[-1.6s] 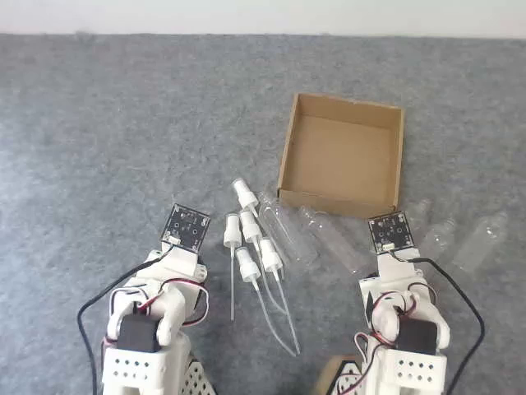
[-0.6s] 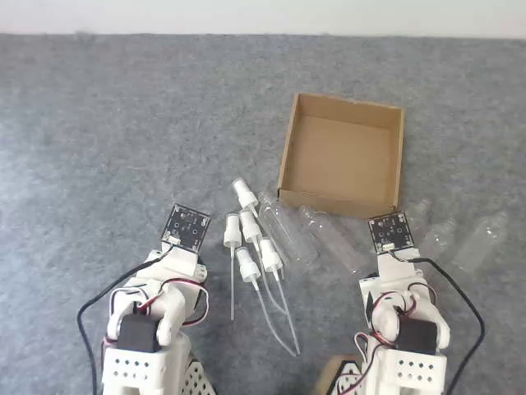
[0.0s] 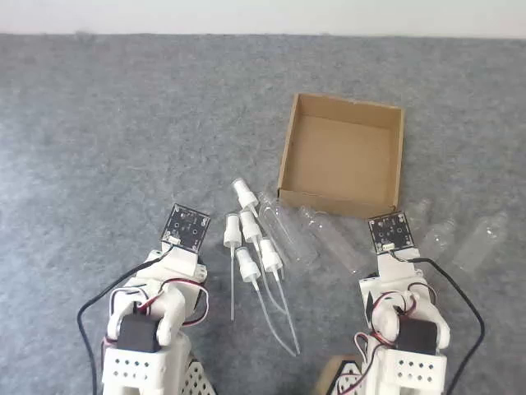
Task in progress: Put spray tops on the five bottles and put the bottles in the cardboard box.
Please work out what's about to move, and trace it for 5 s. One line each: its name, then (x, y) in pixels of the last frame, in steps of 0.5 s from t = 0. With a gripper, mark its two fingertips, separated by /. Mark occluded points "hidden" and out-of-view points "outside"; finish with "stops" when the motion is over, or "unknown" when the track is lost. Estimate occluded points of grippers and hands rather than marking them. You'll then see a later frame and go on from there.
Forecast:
left gripper: (181, 265)/(187, 267) (181, 265)/(188, 267) (182, 265)/(188, 267) (182, 265)/(188, 267) (182, 265)/(188, 267) (182, 265)/(188, 267) (181, 265)/(188, 267) (176, 262)/(184, 265) (177, 245)/(186, 249) (210, 220)/(225, 224) (209, 225)/(228, 229)
right gripper: (381, 270)/(387, 269) (381, 270)/(387, 269) (381, 267)/(387, 267) (385, 247)/(394, 247) (418, 225)/(427, 227) (470, 223)/(480, 229) (477, 236)/(489, 244) (488, 249)/(501, 258) (491, 262)/(508, 272) stops

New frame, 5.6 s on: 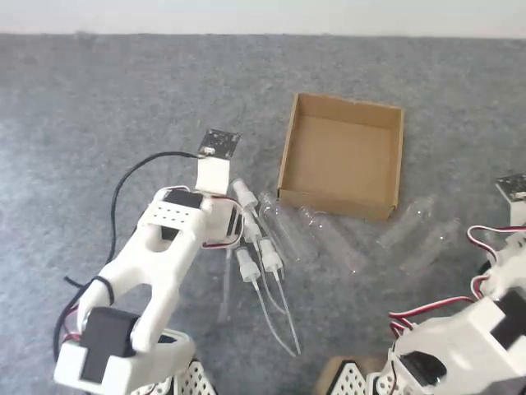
white spray top: (229, 250) (194, 253) (193, 253) (186, 238) (179, 220) (180, 227) stops
left gripper: (219, 230)/(237, 233) (192, 230)/(207, 234) (191, 230)/(207, 234) (184, 214)/(200, 218) (174, 193)/(190, 195) (174, 197)/(190, 197) stops
right gripper: (491, 262)/(508, 272) (491, 262)/(508, 272) (491, 262)/(508, 272) (488, 260)/(508, 272) (479, 255)/(506, 271) (472, 252)/(504, 269) (469, 250)/(503, 268) (470, 246)/(502, 263) (475, 234)/(500, 251) (478, 236)/(501, 253) (482, 226)/(506, 242)

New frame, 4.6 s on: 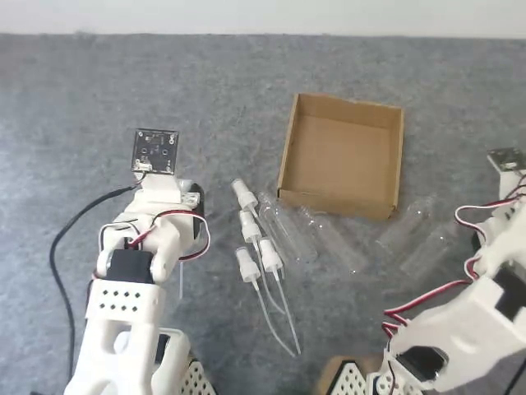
white spray top: (181, 230) (181, 230) (166, 183) (133, 136) (138, 123) (168, 133) (190, 145) (203, 159) (209, 165) (211, 167) (213, 170)
clear plastic bottle: hidden hidden hidden (227, 216) (226, 221) (226, 230) (228, 218) (231, 207) stops
left gripper: (173, 198)/(190, 198) (173, 198)/(190, 198) (156, 142)/(179, 141) (112, 93)/(143, 88) (114, 81)/(146, 75) (148, 93)/(177, 89) (171, 110)/(197, 106) (183, 128)/(212, 127) (164, 112)/(197, 113) (175, 113)/(201, 116) (178, 109)/(205, 114)
right gripper: (478, 236)/(501, 253) (483, 224)/(507, 239) (365, 165)/(396, 152) (245, 207)/(276, 182) (196, 228)/(226, 196) (193, 234)/(221, 199) (196, 222)/(225, 187) (201, 209)/(231, 176) (204, 204)/(235, 174) stops

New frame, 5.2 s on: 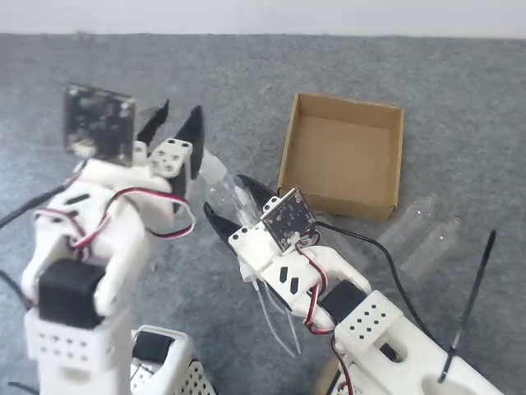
white spray top: (214, 171) (214, 171) (216, 172) (233, 142) (209, 97) (192, 87) (187, 103) (187, 100) (200, 109) (248, 93) (296, 77)
clear plastic bottle: (234, 207) (234, 207) (236, 206) (251, 180) (228, 135) (212, 124) (206, 138) (205, 136) (220, 146) (260, 128) (299, 109)
left gripper: (168, 99)/(200, 105) (161, 121)/(182, 125) (174, 118)/(195, 123) (137, 131)/(161, 128) (175, 170)/(213, 175) (183, 178)/(232, 190) (174, 175)/(229, 188) (175, 176)/(245, 188) (177, 172)/(249, 181) stops
right gripper: (205, 202)/(238, 174) (205, 202)/(238, 174) (207, 201)/(239, 174) (219, 171)/(257, 147) (197, 131)/(239, 109) (184, 125)/(225, 105) (181, 141)/(219, 118) (180, 137)/(219, 115) (192, 149)/(232, 124) (229, 122)/(274, 104) (266, 95)/(317, 85)

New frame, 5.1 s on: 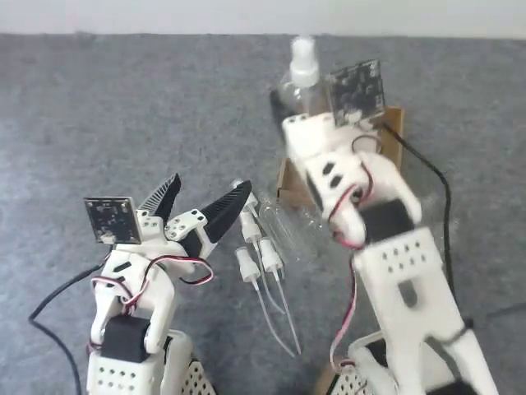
white spray top: (306, 74) (323, 65) (329, 71) (325, 81) (324, 82) (322, 83) (323, 83) stops
clear plastic bottle: (307, 105) (321, 92) (325, 96) (322, 105) (320, 107) (319, 107) (320, 108) (321, 109) stops
right gripper: (273, 90)/(325, 81) (297, 78)/(338, 75) (304, 82)/(341, 82) (301, 91)/(337, 92) (301, 93)/(335, 93) (300, 94)/(334, 93) (300, 95)/(335, 94) (302, 95)/(338, 95) (303, 95)/(340, 95) (304, 95)/(343, 95) (305, 79)/(344, 79)

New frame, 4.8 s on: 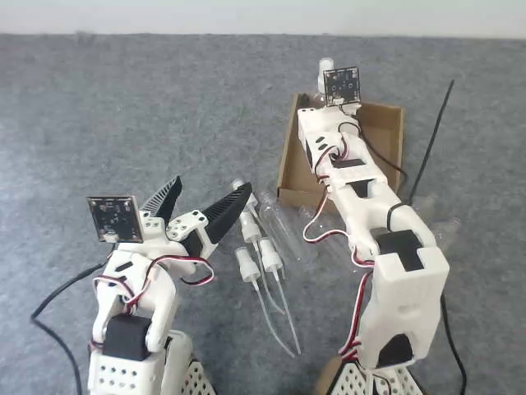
left gripper: (178, 175)/(251, 182) (178, 175)/(251, 182) (178, 175)/(251, 182) (178, 175)/(251, 182) (179, 176)/(251, 182) (179, 177)/(251, 183) (179, 177)/(251, 184) (166, 174)/(215, 179) (205, 233)/(225, 239) (216, 245)/(235, 255) (227, 258)/(244, 271)
right gripper: (304, 95)/(343, 95) (306, 55)/(346, 54) (320, 44)/(365, 44) (405, 132)/(442, 138) (433, 185)/(464, 197) (422, 216)/(451, 233) (441, 234)/(468, 251) (477, 250)/(498, 266) stops

